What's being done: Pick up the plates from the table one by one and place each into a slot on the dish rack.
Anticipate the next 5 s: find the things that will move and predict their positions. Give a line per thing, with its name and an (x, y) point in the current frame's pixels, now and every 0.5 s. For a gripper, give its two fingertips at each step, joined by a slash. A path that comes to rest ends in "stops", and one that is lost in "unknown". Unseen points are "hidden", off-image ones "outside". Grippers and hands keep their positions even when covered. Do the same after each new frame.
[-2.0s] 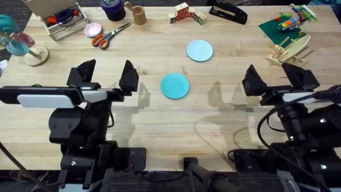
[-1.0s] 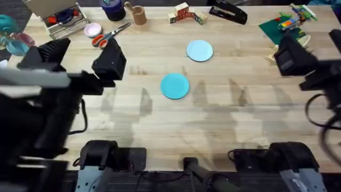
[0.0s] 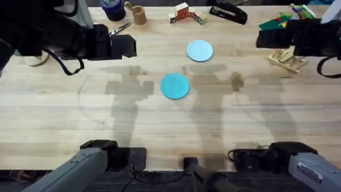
robot's left gripper: (96, 55)/(127, 52) (119, 54)/(119, 54) (144, 59)/(144, 59) (159, 66)/(159, 66) (163, 78)/(163, 78) (166, 81)/(166, 81) (168, 85)/(168, 85) stops
robot's right gripper: (261, 42)/(293, 43) (261, 42)/(293, 43) (261, 44)/(293, 45) (261, 44)/(293, 45) (261, 44)/(293, 45) (261, 44)/(293, 45) (261, 44)/(293, 45) (252, 49)/(280, 50) (217, 58)/(235, 63) (188, 67)/(203, 69) (173, 77)/(188, 77)

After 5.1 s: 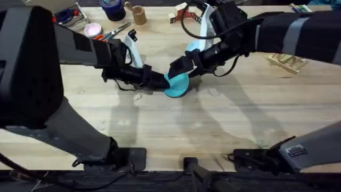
teal plate: (175, 83) (175, 82) (189, 78) (213, 73) (238, 67) (306, 40) (340, 31) (340, 33) (340, 35) (336, 36) (324, 39)
robot's left gripper: (168, 85)/(168, 85) (168, 85)/(168, 85) (168, 84)/(168, 84) (158, 74)/(158, 74) (134, 53)/(134, 53) (112, 46)/(140, 51) stops
robot's right gripper: (171, 76)/(186, 76) (175, 78)/(181, 78) (179, 77)/(179, 77) (200, 67)/(200, 67) (245, 64)/(245, 64) (321, 34)/(321, 34) outside outside outside outside outside

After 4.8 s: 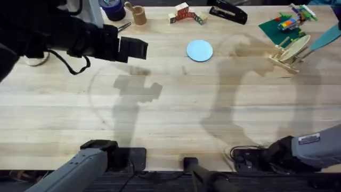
teal plate: (328, 37) (318, 42) (312, 45) (306, 48) (303, 50) (301, 51) stops
robot's left gripper: (111, 47)/(140, 51) (111, 47)/(140, 51) (111, 47)/(140, 51) (111, 47)/(140, 51) (111, 47)/(140, 51) (111, 47)/(140, 51) (111, 47)/(140, 51) (111, 47)/(140, 51) (113, 46)/(142, 50) (154, 36)/(154, 36) (196, 25)/(196, 25)
robot's right gripper: outside (334, 34)/(334, 34) (325, 37)/(325, 37) (317, 42)/(317, 42) (316, 41)/(318, 42) (317, 38)/(323, 41) outside (309, 4)/outside (260, 36)/(286, 44) (257, 38)/(283, 44) (257, 38)/(282, 43)

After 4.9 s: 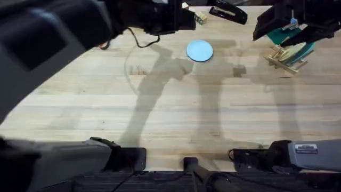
light blue plate: (199, 51) (199, 51) (199, 51) (200, 51) (197, 46) (197, 45) (198, 45) (198, 44) stops
robot's left gripper: (192, 25)/(192, 25) (199, 34)/(199, 34) (194, 41)/(194, 41) (193, 48)/(193, 48) (193, 48)/(193, 48) (192, 49)/(192, 49) (191, 49)/(191, 49) (192, 47)/(192, 47) stops
robot's right gripper: (257, 38)/(282, 43) (256, 37)/(282, 43) (256, 37)/(282, 43) (256, 37)/(282, 43) (257, 37)/(282, 43) (256, 37)/(282, 43) (256, 37)/(282, 43) (256, 37)/(282, 43) (256, 37)/(282, 43) (254, 31)/(278, 38) (237, 23)/(257, 30)

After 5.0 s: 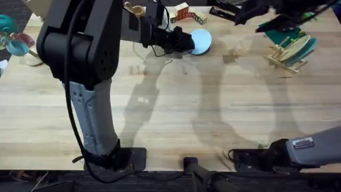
light blue plate: (199, 42) (199, 42) (199, 42) (199, 41) (199, 41) (217, 41) (246, 40) (275, 40) (308, 37) (340, 33) (334, 35)
robot's left gripper: (193, 46)/(193, 46) (193, 46)/(193, 46) (193, 46)/(193, 46) (193, 46)/(193, 46) (192, 45)/(192, 45) (188, 47)/(188, 47) (172, 36)/(172, 36) (147, 43)/(147, 43) (127, 35)/(157, 48) stops
robot's right gripper: (237, 23)/(257, 30) (210, 32)/(226, 36) (199, 33)/(214, 36) (203, 38)/(205, 38) (204, 38)/(204, 38) (212, 34)/(212, 34) (245, 26)/(245, 26) (285, 35)/(285, 35) (305, 40)/(305, 40) outside outside

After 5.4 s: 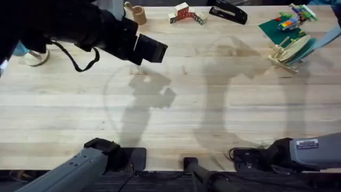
light blue plate: (329, 36) (329, 37) (331, 39) (337, 39) (338, 40) (332, 44) (323, 47) (319, 49) (315, 50) (311, 53) (311, 53)
robot's right gripper: outside outside outside outside outside outside outside (331, 43)/(332, 43) (327, 44)/(327, 45) (324, 46)/(324, 46) (323, 47)/(323, 47)

